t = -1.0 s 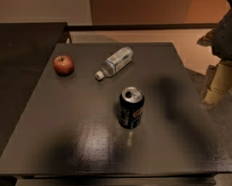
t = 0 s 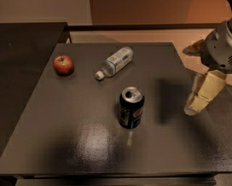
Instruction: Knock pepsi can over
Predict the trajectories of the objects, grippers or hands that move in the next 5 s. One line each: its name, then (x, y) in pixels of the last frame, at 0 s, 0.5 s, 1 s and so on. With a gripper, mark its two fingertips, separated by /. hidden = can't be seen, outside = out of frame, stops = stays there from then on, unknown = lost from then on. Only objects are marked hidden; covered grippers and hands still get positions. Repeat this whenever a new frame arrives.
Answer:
dark blue pepsi can: (131, 108) (131, 108) (131, 108) (131, 107) (129, 105) (132, 98) (135, 88) (140, 82) (145, 80) (148, 83) (148, 86)
robot gripper: (183, 52)/(188, 113) (161, 59)/(166, 117) (139, 67)/(144, 122) (131, 74)/(139, 122) (124, 86)/(130, 113) (128, 80)/(132, 105) (134, 69)/(133, 94) (138, 64)/(137, 88) (140, 64)/(143, 88) (142, 67)/(146, 91) (141, 70)/(146, 95)

